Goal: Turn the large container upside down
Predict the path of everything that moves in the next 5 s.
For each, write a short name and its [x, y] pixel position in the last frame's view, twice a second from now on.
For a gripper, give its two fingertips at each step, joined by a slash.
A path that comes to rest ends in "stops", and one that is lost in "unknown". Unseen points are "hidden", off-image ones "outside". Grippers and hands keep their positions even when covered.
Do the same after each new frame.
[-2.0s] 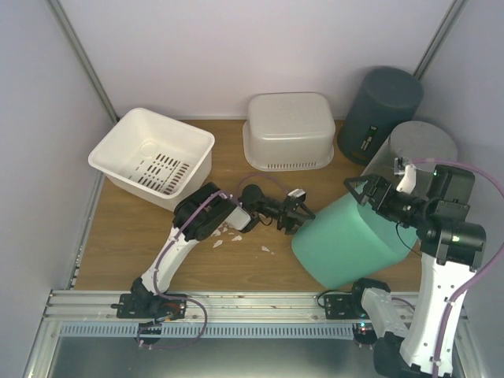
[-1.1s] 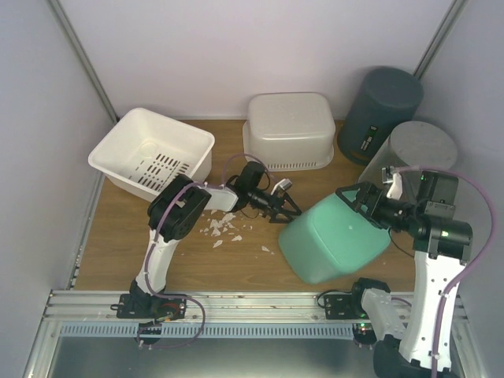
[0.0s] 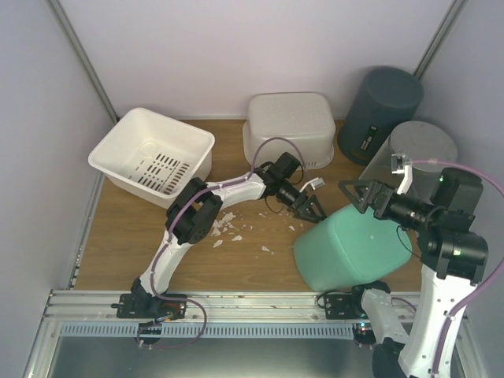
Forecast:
green plastic bin: [351, 247] [347, 235] [345, 232] [350, 231] [378, 229] [397, 231] [410, 235] stops
robot's left gripper: [319, 224]/[326, 221] [303, 187]/[313, 188] [275, 190]/[278, 204] [302, 232]/[302, 244] [343, 224]/[344, 234] [360, 248]/[363, 253] [368, 247]/[371, 255] [279, 149]/[294, 177] [199, 163]/[215, 182] [194, 154]/[209, 172] [177, 153]/[195, 174]
robot's right gripper: [340, 182]/[355, 186] [338, 183]/[353, 188] [340, 175]/[358, 182] [350, 144]/[371, 153] [354, 137]/[378, 144] [352, 140]/[376, 146] [354, 139]/[379, 144] [330, 138]/[351, 139] [278, 165]/[304, 164] [301, 219]/[331, 223] [326, 226]/[357, 234]

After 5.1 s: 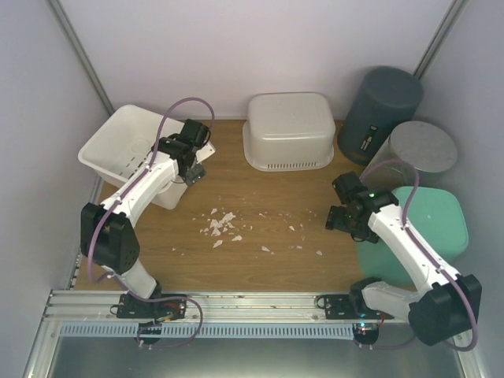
large white slotted basket: [144, 156] [144, 156] [154, 154] [190, 151] [237, 156] [273, 168] [284, 177] [286, 187] [299, 197] [305, 196] [309, 195]
robot's left gripper: [174, 154]/[191, 175] [179, 163]/[188, 173] [181, 169]/[182, 171] [196, 155]/[197, 157] [222, 154]/[223, 155] [234, 164]/[234, 165] [243, 181]/[242, 181] [245, 184]/[245, 184] [250, 201]/[250, 200] [253, 219]/[254, 211] [259, 207]/[261, 190]
robot's right gripper: [335, 225]/[366, 234] [331, 214]/[363, 221] [332, 209]/[364, 216] [333, 191]/[366, 197] [340, 174]/[375, 181] [361, 159]/[399, 171] [368, 155]/[406, 168] [363, 158]/[400, 171] [354, 163]/[390, 175] [323, 176]/[354, 182] [290, 217]/[317, 218]

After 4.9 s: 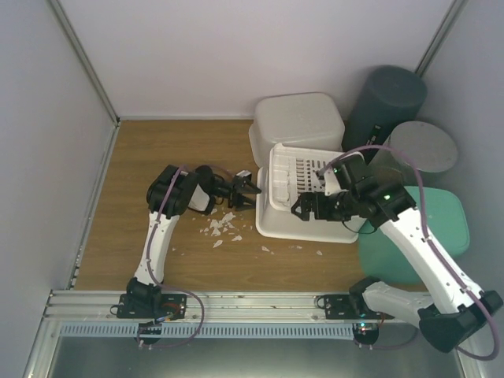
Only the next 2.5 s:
large white slotted basket: [310, 195] [305, 197] [302, 202] [308, 198] [310, 194] [310, 194]
robot's left gripper: [259, 207]/[261, 194] [244, 210]/[246, 191] [242, 200]/[249, 187] [255, 202]/[265, 190] [235, 179]/[245, 170] [192, 137]/[216, 144]
robot's right gripper: [293, 210]/[319, 211] [293, 238]/[321, 241] [287, 236]/[315, 242] [285, 232]/[314, 239] [281, 224]/[310, 225] [289, 178]/[321, 178]

